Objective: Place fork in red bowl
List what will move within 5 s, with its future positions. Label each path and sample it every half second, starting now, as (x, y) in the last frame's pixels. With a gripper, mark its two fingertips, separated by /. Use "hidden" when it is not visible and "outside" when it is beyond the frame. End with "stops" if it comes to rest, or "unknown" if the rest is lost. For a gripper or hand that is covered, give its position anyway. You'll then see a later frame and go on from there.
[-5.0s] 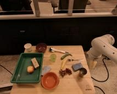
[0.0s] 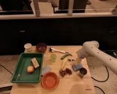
robot's right gripper: (76, 65)/(76, 54) (76, 65)/(77, 55) (76, 66)/(76, 56) (76, 66)/(76, 56) (75, 65)/(75, 55) (76, 64)/(75, 54) (76, 62)/(75, 53) (76, 61)/(74, 54) (76, 61)/(75, 55) (76, 62)/(75, 56) (75, 62)/(74, 58)

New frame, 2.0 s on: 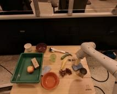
robot's right gripper: (75, 65)/(75, 55) (76, 64)/(75, 54) (76, 62)/(75, 53) (76, 61)/(74, 54) (76, 61)/(75, 55) (76, 62)/(75, 56) (75, 62)/(74, 58) (75, 60)/(74, 60) (75, 61)/(74, 60) (74, 59)/(74, 59) (74, 58)/(74, 57)

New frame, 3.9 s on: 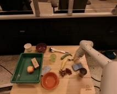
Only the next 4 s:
metal fork: (75, 60) (75, 60) (76, 60) (76, 60) (76, 61) (77, 61) (77, 61) stops
robot's right gripper: (74, 61)/(74, 60) (74, 60)/(74, 59) (74, 58)/(74, 57) (74, 57)/(74, 56) (75, 58)/(75, 57) (75, 59)/(75, 58) (76, 60)/(75, 59) (76, 61)/(76, 61) (76, 63)/(75, 63)

